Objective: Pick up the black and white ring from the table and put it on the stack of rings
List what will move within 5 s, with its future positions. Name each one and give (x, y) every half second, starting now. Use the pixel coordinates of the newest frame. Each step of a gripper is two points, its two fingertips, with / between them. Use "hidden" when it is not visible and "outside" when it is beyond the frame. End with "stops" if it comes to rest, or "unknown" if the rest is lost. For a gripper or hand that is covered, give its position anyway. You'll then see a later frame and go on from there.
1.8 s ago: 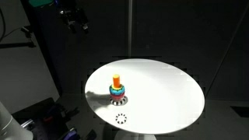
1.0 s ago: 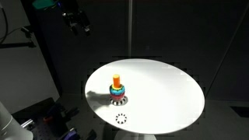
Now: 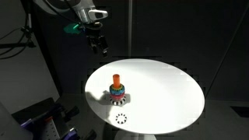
gripper: (105, 57)/(97, 55) (108, 61)/(100, 58) (107, 63)/(99, 59) (107, 73)/(100, 68) (109, 82)/(103, 76) (113, 86)/(107, 80) (117, 88)/(110, 81) (118, 89)/(112, 81) (119, 88)/(113, 80) (117, 88)/(112, 80) (113, 89)/(108, 81)

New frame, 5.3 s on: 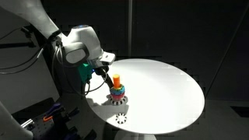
gripper: (112, 90)/(107, 82) (112, 93)/(107, 85) (115, 93)/(109, 85) (116, 93)/(111, 85) (116, 91)/(113, 87) (115, 90)/(115, 89) (115, 90)/(115, 89) (109, 94)/(109, 94) (114, 100)/(114, 99) (119, 110)/(115, 103) (121, 115)/(115, 105)

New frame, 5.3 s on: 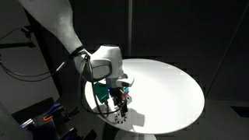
black and white ring: (121, 119) (121, 119) (121, 119) (121, 119) (121, 119) (122, 117) (123, 108) (125, 95) (125, 83) (124, 75) (121, 73)
gripper: (123, 117)/(116, 106) (123, 118)/(117, 108) (123, 120)/(116, 109) (123, 123)/(116, 111) (123, 125)/(116, 114) (123, 122)/(118, 114) (126, 113)/(121, 106) (129, 100)/(123, 93) (131, 86)/(124, 81) (128, 78)/(122, 74) (124, 77)/(118, 72)

